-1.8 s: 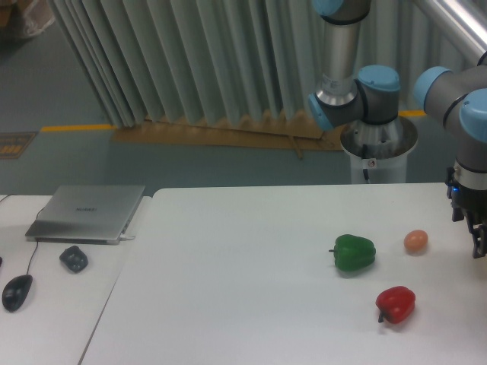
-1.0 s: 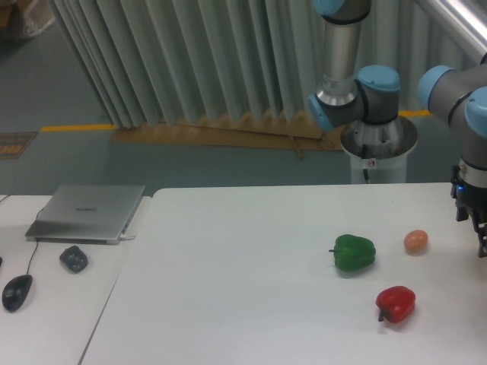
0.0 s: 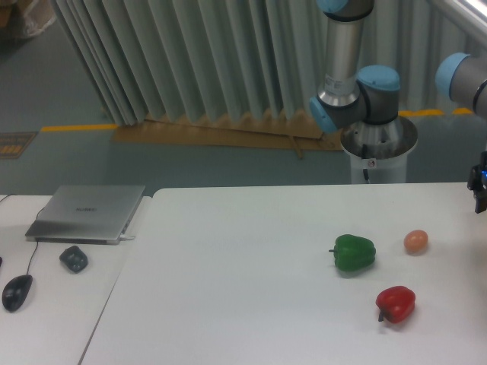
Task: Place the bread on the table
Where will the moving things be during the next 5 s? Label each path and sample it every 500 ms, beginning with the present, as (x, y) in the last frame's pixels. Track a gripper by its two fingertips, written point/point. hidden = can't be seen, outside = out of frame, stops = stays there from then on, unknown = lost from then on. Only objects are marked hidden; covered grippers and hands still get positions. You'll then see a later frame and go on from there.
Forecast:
gripper: outside/(485, 211) outside outside outside outside outside outside outside outside (473, 240)/(468, 237) (464, 268)/(460, 264)

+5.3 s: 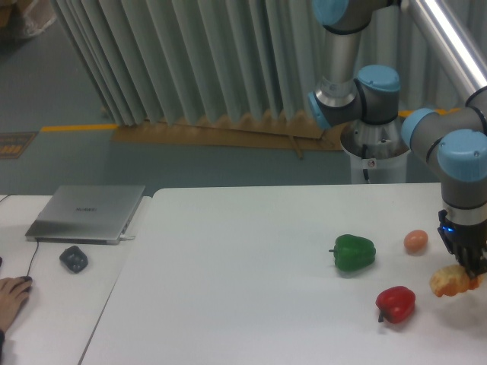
piece of bread: (454, 281) (462, 286) (469, 291) stops
gripper: (480, 281)/(466, 270) outside/(458, 261) outside/(458, 260) outside/(468, 241) outside outside/(484, 225) stops

